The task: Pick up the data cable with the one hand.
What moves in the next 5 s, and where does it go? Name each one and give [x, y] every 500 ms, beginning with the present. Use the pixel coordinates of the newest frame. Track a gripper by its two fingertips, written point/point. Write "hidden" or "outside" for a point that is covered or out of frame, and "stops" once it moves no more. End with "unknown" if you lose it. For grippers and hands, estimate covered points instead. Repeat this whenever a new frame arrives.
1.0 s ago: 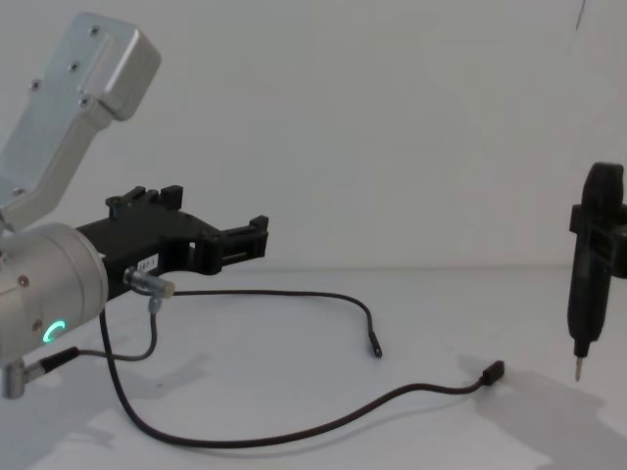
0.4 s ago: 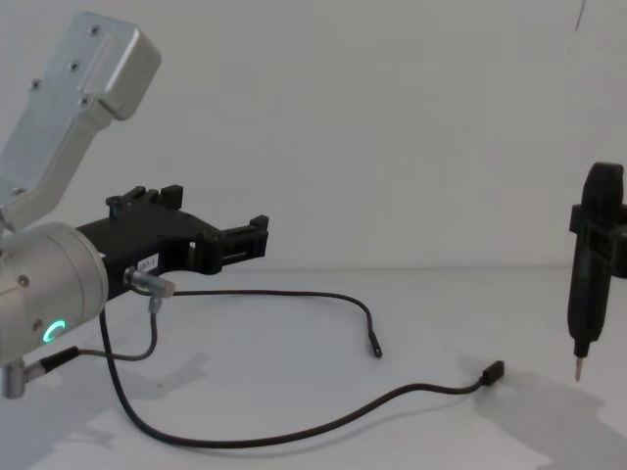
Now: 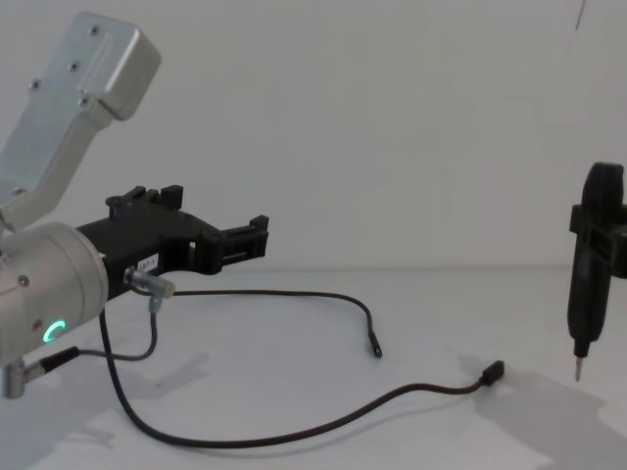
black data cable: [274, 372] [274, 372] [274, 372] [274, 372] [274, 372] [274, 372] [274, 372] [274, 372] [274, 372] [272, 370] [271, 352]
black test pen: [594, 262] [594, 262] [594, 262] [594, 262] [594, 262] [594, 262] [594, 262] [594, 262] [595, 260] [599, 250] [608, 172]
left gripper: [262, 233]/[174, 195] [273, 235]/[190, 196] [304, 245]/[226, 209] [354, 284]/[283, 253] [397, 336]/[330, 299] [424, 374]/[363, 335] [435, 401]/[380, 363] [434, 420]/[388, 384] [419, 415]/[393, 392] [405, 405]/[396, 396] [403, 361]/[397, 355]
right gripper: [577, 220]/[604, 214] [577, 220]/[604, 214] [577, 220]/[604, 214] [577, 220]/[604, 214] [577, 220]/[604, 214] [577, 220]/[604, 214] [577, 220]/[604, 214] [577, 220]/[604, 214] [578, 218]/[605, 212] [582, 207]/[609, 202] [601, 121]/[623, 121]

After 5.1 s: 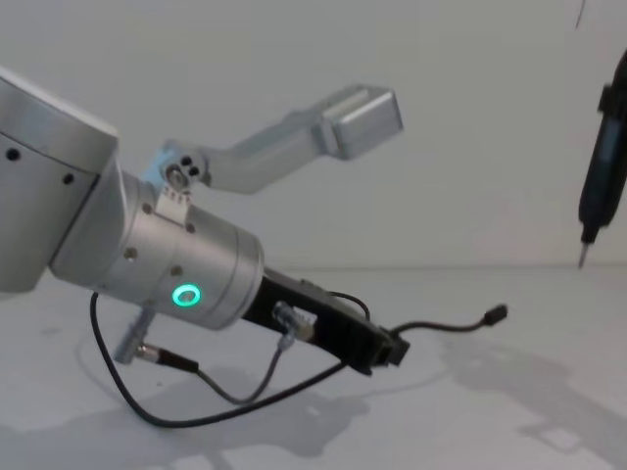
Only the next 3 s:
black data cable: [270, 348] [269, 332] [269, 327] stops
black test pen: [610, 153] [613, 115] [598, 115] [579, 126] [562, 136] [552, 140] [548, 143]
left gripper: [404, 351]/[397, 345] [400, 315]/[393, 309] [398, 305]/[391, 300] stops
right gripper: [605, 100]/[625, 101] [615, 55]/[625, 59] [598, 63]/[618, 66] [577, 80]/[598, 82] [559, 90]/[580, 92] [549, 94]/[570, 97] [545, 97]/[566, 100]

